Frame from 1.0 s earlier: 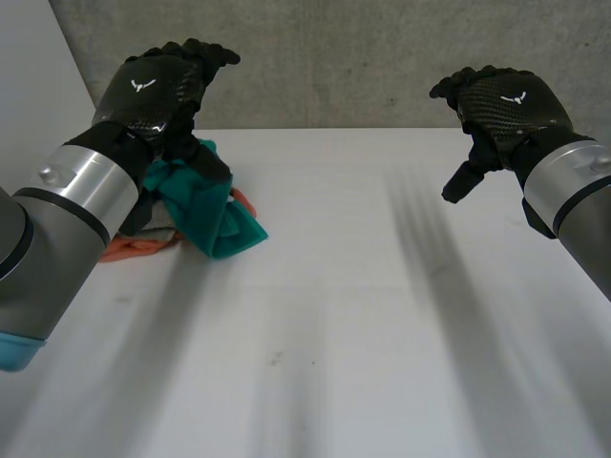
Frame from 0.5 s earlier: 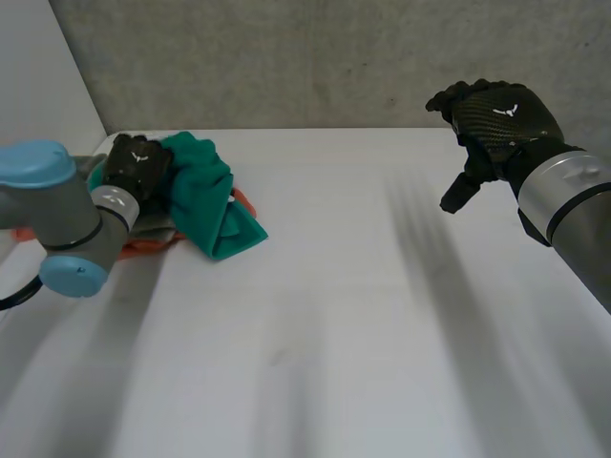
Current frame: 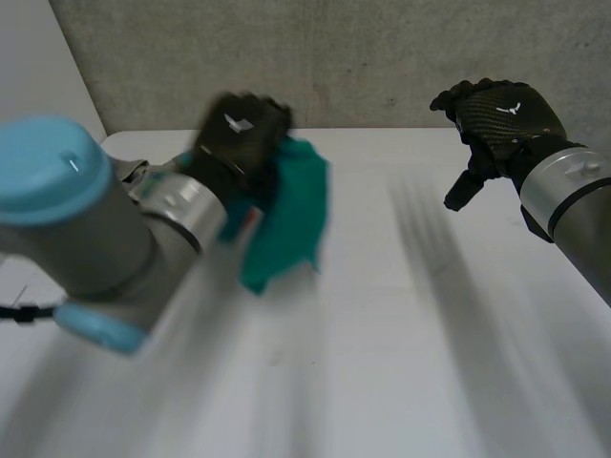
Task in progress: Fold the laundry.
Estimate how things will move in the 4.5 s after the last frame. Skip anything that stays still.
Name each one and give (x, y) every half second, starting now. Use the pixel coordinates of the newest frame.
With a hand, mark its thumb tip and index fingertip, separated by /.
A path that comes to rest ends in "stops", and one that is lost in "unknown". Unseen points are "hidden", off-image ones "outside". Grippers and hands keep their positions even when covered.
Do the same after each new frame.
green towel: (260, 201) (347, 321) (347, 321) (347, 321) (347, 321) (347, 321) (353, 309) (349, 195) (349, 219) (353, 282)
grey towel: (143, 193) (143, 193) (143, 193) (136, 184) (76, 174) (91, 188) (96, 194) stops
orange towel: (147, 221) (147, 221) (147, 221) (149, 219) (126, 200) (129, 212) stops
left robot hand: (267, 202)/(287, 118) (259, 241)/(284, 154) (187, 234)/(207, 173) (181, 216)/(191, 181) (103, 191)/(109, 169) (230, 297)/(254, 230) (300, 308)/(323, 239) (296, 207)/(317, 134) (249, 224)/(277, 138) (205, 284)/(235, 197)
right robot hand: (450, 204)/(432, 107) (439, 253)/(406, 163) (390, 351)/(341, 268) (396, 355)/(347, 271) (395, 350)/(347, 265) (451, 323)/(405, 239) (451, 292)/(420, 231) (437, 197)/(410, 136) (437, 223)/(396, 148) (398, 269)/(346, 206)

